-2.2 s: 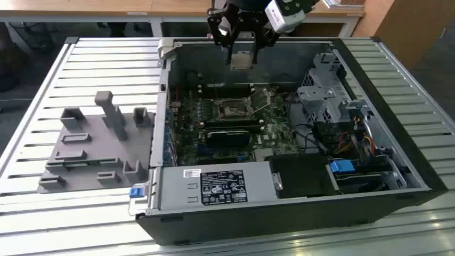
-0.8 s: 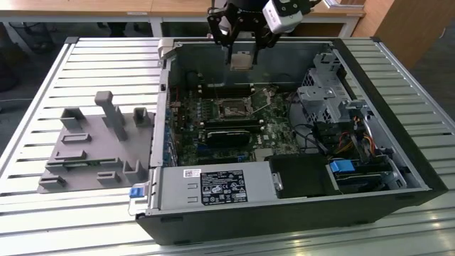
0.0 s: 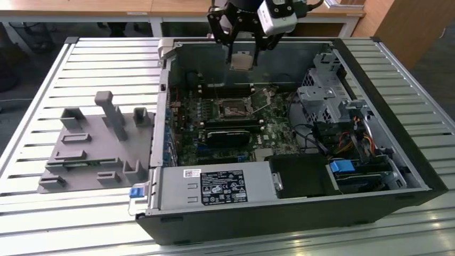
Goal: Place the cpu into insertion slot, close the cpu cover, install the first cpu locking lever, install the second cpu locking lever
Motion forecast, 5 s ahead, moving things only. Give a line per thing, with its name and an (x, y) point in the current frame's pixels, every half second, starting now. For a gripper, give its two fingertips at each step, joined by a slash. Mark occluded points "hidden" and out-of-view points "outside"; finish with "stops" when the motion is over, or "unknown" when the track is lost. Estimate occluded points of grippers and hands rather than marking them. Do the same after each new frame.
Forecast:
gripper: (252, 69)/(231, 66) (252, 70)/(232, 66) (253, 71)/(233, 66) (253, 71)/(234, 66) (253, 72)/(234, 66) (254, 73)/(235, 66) (254, 74)/(236, 66) (254, 75)/(237, 66) stops

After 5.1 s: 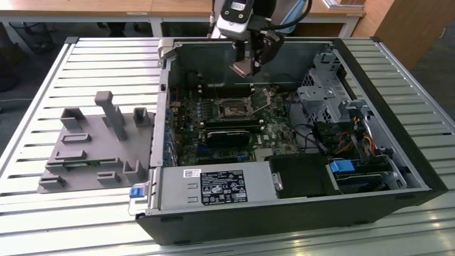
square silver CPU: (242, 68) (242, 68) (242, 69) (242, 70) (242, 71) (242, 72) (242, 73) (242, 74) stops
gripper: (254, 79)/(240, 67) (253, 80)/(241, 68) (253, 81)/(242, 68) (252, 82)/(243, 69) (252, 83)/(244, 70) (251, 84)/(245, 71) (251, 85)/(245, 72) (250, 87)/(244, 73) (249, 87)/(244, 74) stops

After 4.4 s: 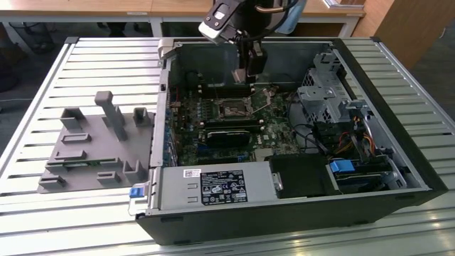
square silver CPU: (242, 75) (242, 77) (242, 78) (242, 80) (241, 80) (241, 81) (241, 82) stops

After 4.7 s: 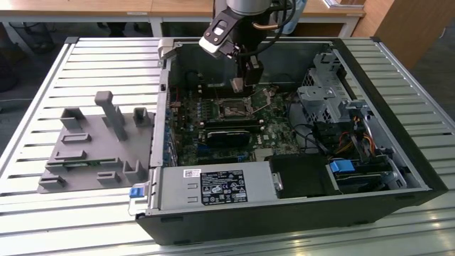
gripper: (246, 96)/(242, 83) (246, 96)/(242, 83) (246, 97)/(242, 84) (246, 97)/(241, 85) (245, 99)/(241, 86) (244, 101)/(241, 88) (243, 102)/(241, 89) stops

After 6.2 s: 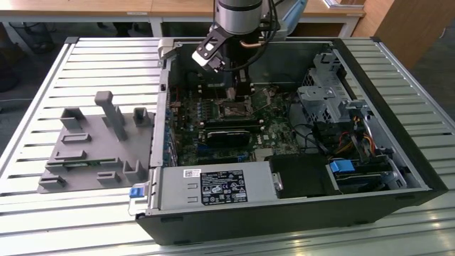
square silver CPU: (235, 93) (234, 94) (233, 96) (233, 97) (233, 99) (233, 101) (233, 102) (233, 102) stops
gripper: (239, 105)/(237, 92) (238, 107)/(236, 94) (237, 108)/(235, 96) (237, 110)/(235, 97) (237, 111)/(235, 99) (236, 112)/(234, 100) (236, 112)/(234, 100) (236, 113)/(234, 101) stops

